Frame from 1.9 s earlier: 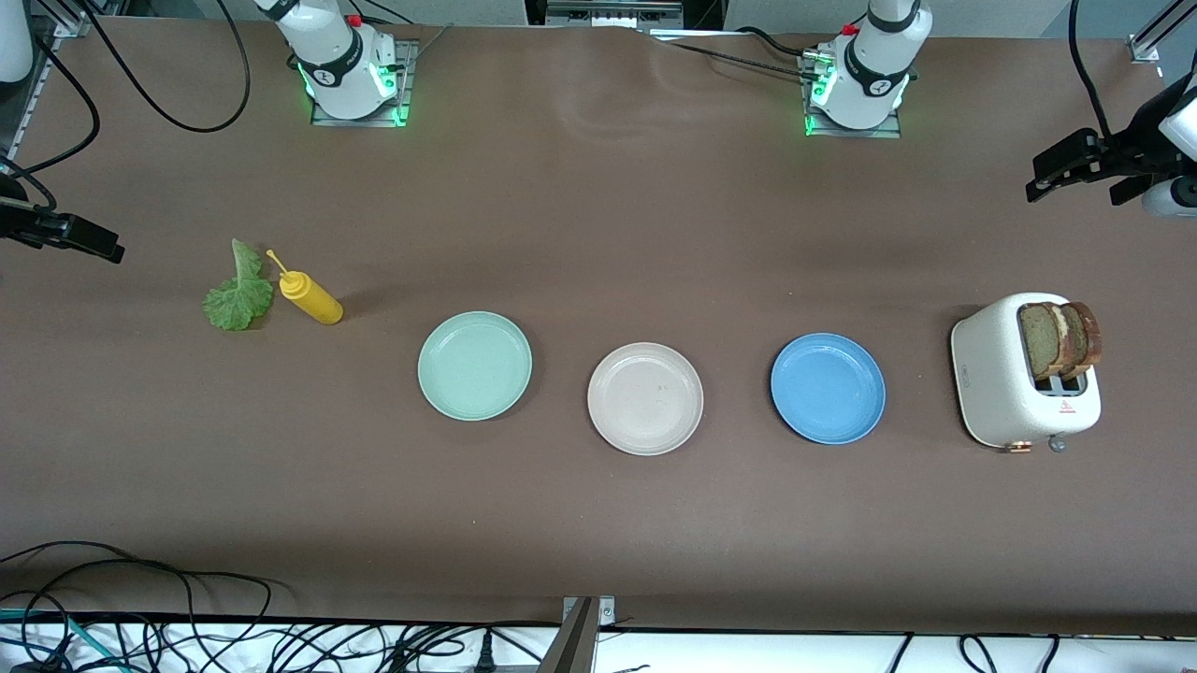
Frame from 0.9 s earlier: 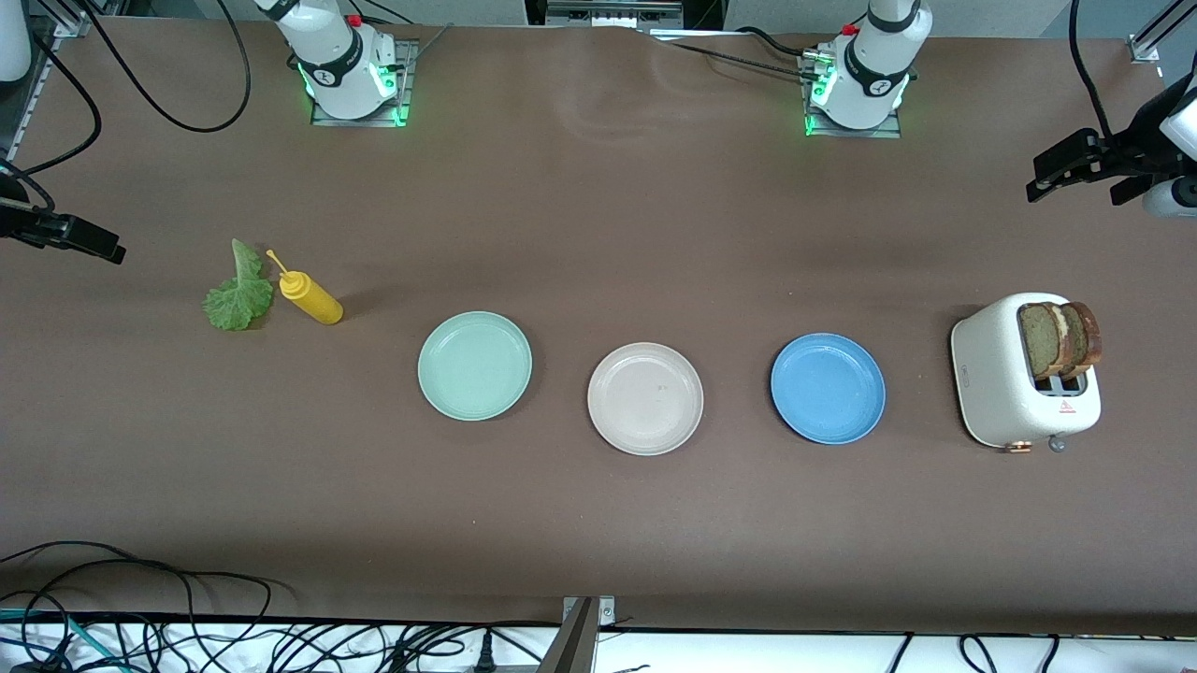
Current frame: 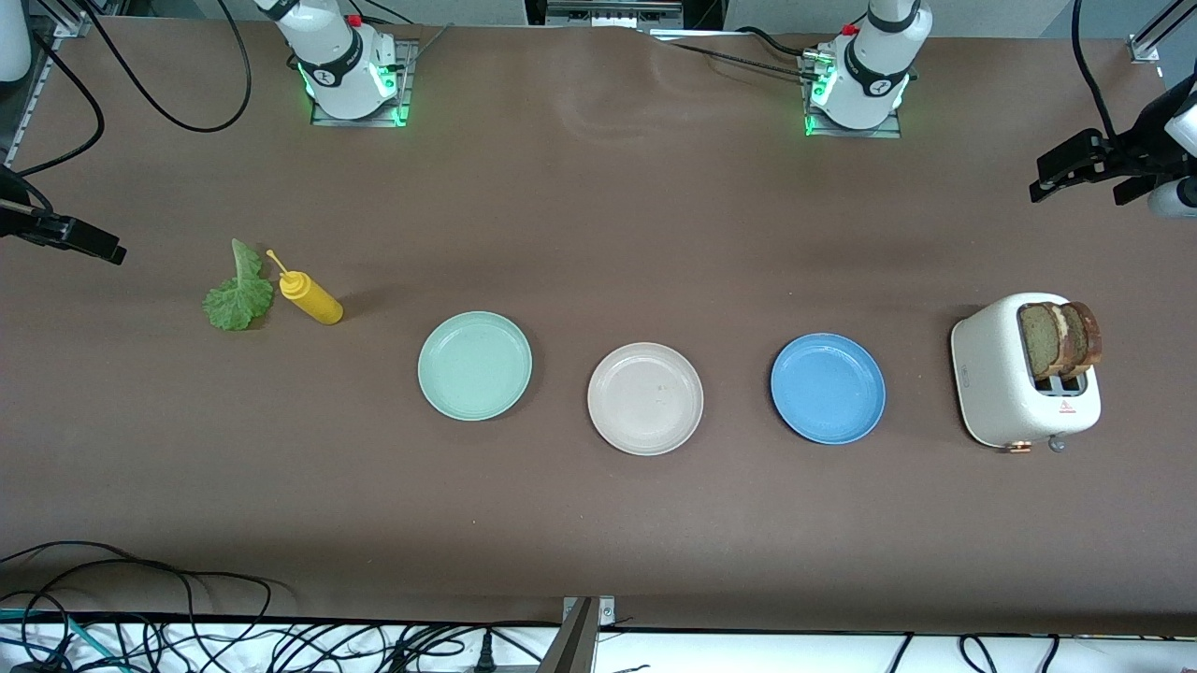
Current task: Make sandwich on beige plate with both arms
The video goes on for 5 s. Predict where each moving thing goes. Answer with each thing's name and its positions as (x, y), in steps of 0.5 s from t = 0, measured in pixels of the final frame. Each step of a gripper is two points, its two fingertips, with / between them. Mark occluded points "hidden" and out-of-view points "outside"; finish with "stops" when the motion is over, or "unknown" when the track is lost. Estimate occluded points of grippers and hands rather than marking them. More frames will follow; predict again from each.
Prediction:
robot's left gripper: (1035, 194)/(1113, 197) (1038, 194)/(1116, 196) (1040, 194)/(1118, 196) (1041, 194)/(1119, 196) (1054, 200)/(1133, 199) (1052, 220)/(1129, 217) (1081, 250)/(1157, 241) (1076, 299)/(1146, 290) (1039, 327)/(1103, 320) (1026, 345)/(1088, 338) (1027, 345)/(1084, 338)

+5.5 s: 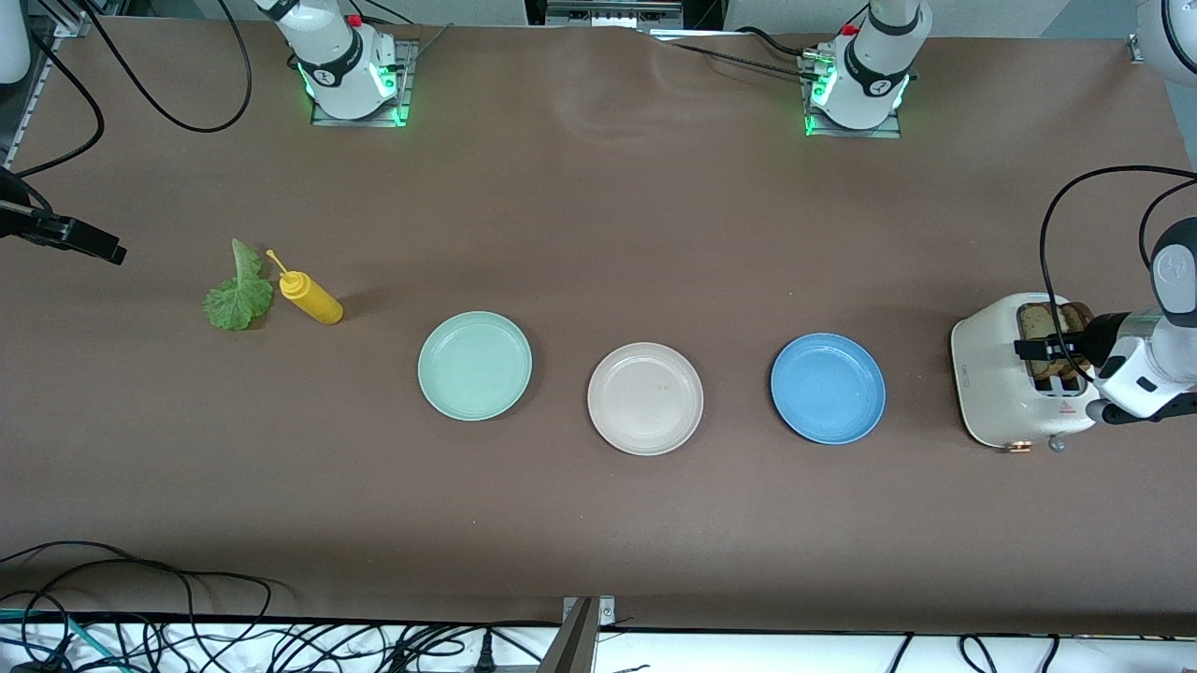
brown bread slice: (1042, 342) (1040, 338) (1069, 304) (1064, 295) (942, 331) (777, 362) (697, 367) (662, 364) (627, 361) (627, 368) (634, 375)
robot's left gripper: (1019, 346)/(1065, 339) (1040, 333)/(1049, 332) (1082, 297)/(1089, 296) (1091, 275)/(1097, 274) (970, 317)/(976, 317) (779, 342)/(783, 342) (675, 348)/(679, 348) (649, 343)/(653, 343) (636, 347)/(640, 347) (640, 352)/(644, 353) (656, 364)/(660, 365)

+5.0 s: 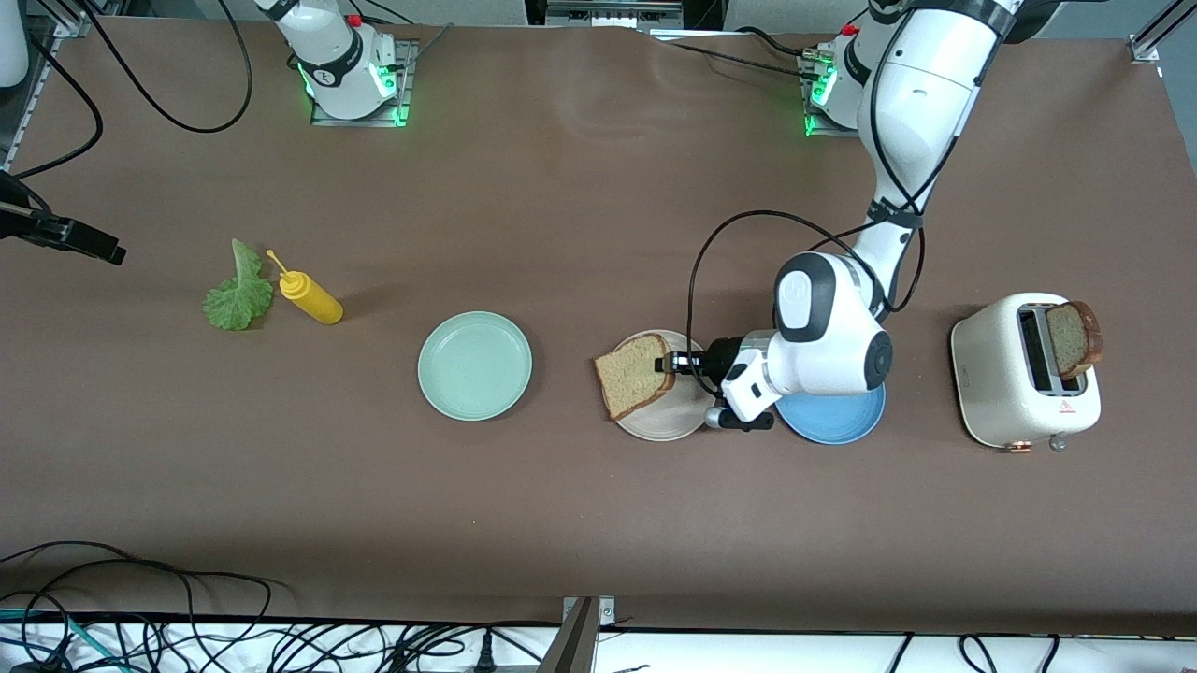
brown bread slice: (634, 376) (643, 357) (653, 353) (645, 361) (645, 366) (671, 362) (678, 357) (659, 364) (645, 372) stops
beige plate: (660, 385) (664, 385) (664, 385) (662, 378) (660, 372) (660, 372) (660, 372) (648, 375) (632, 378) stops
robot's left gripper: (656, 364)/(659, 365) (660, 346)/(663, 346) (666, 343)/(670, 343) (665, 350)/(669, 350) (663, 357)/(666, 357) (677, 354)/(681, 354) (695, 348)/(699, 348) (679, 357)/(682, 357) (666, 363)/(670, 363) (662, 373)/(685, 372) (658, 382)/(694, 376)

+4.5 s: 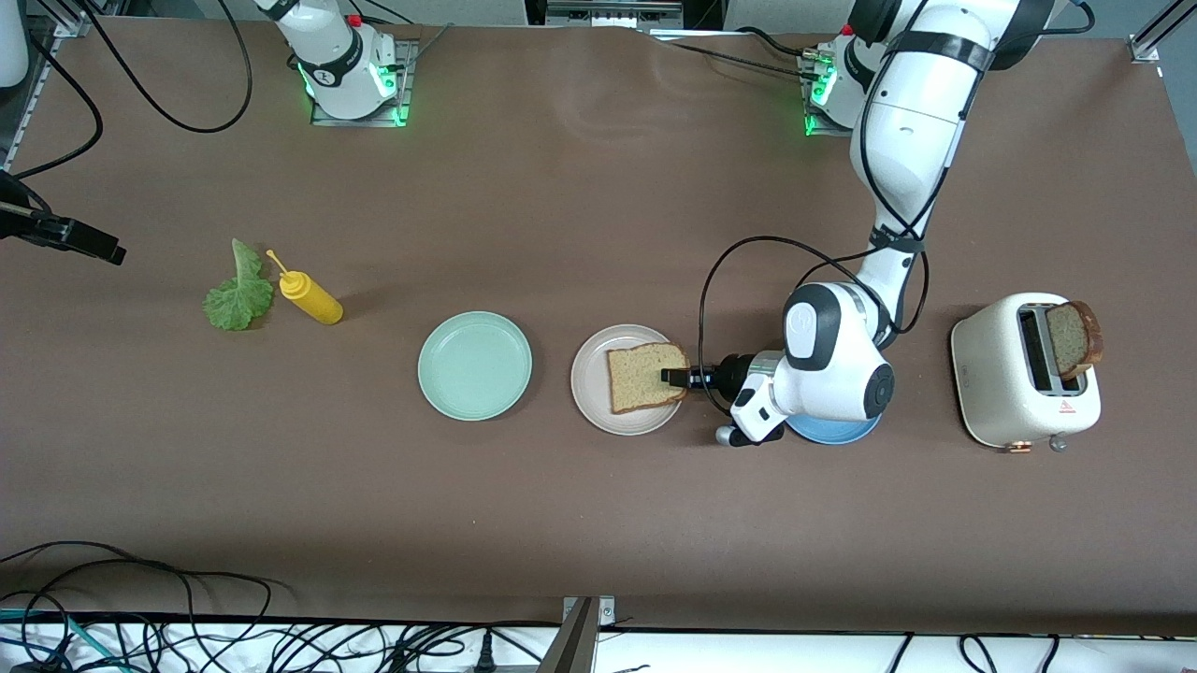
green lettuce leaf: (239, 292) (239, 292) (239, 292) (239, 292) (239, 292) (239, 292) (238, 291) (233, 290) (229, 294) (214, 297) (190, 301)
robot's left gripper: (662, 373)/(685, 372) (658, 381)/(695, 376) (634, 381)/(672, 374) (677, 406)/(717, 400) (867, 388)/(919, 386) (1002, 258)/(1074, 254) (1041, 205)/(1117, 194) (1028, 206)/(1108, 193) (1039, 207)/(1116, 193) stops
robot's right gripper: (49, 239)/(117, 257) (41, 237)/(110, 256) (70, 246)/(134, 264) (115, 259)/(174, 274) (163, 267)/(214, 281) (193, 262)/(239, 277) (206, 262)/(251, 277) (225, 264)/(248, 271) (234, 269)/(234, 269) (218, 269)/(218, 269) (180, 266)/(180, 266)

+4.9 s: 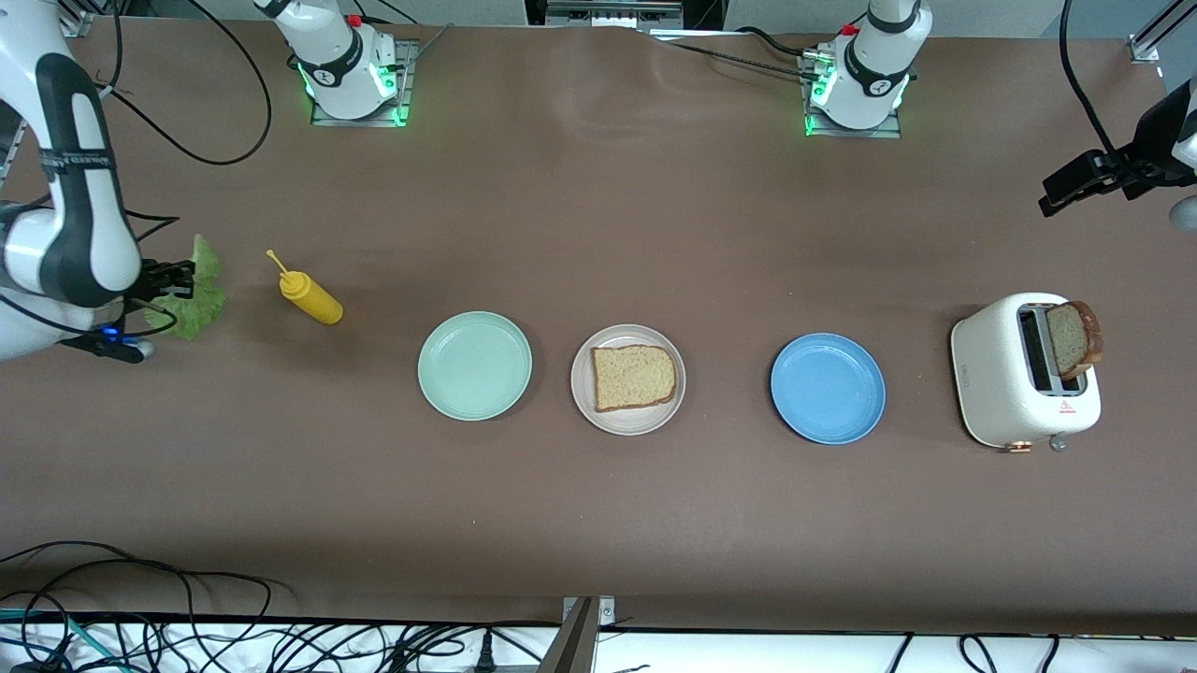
green lettuce leaf: (189, 297) (194, 315) (232, 337) (360, 365) (490, 395) (556, 420) (565, 428) stops
robot's right gripper: (189, 266)/(189, 266) (175, 275)/(176, 275) (236, 296)/(237, 296) (374, 322)/(375, 322) (515, 360)/(516, 360) (591, 376)/(591, 376) (593, 379)/(593, 379) (555, 391)/(556, 391) (563, 401)/(564, 401) (557, 404)/(577, 409) (546, 401)/(592, 414)

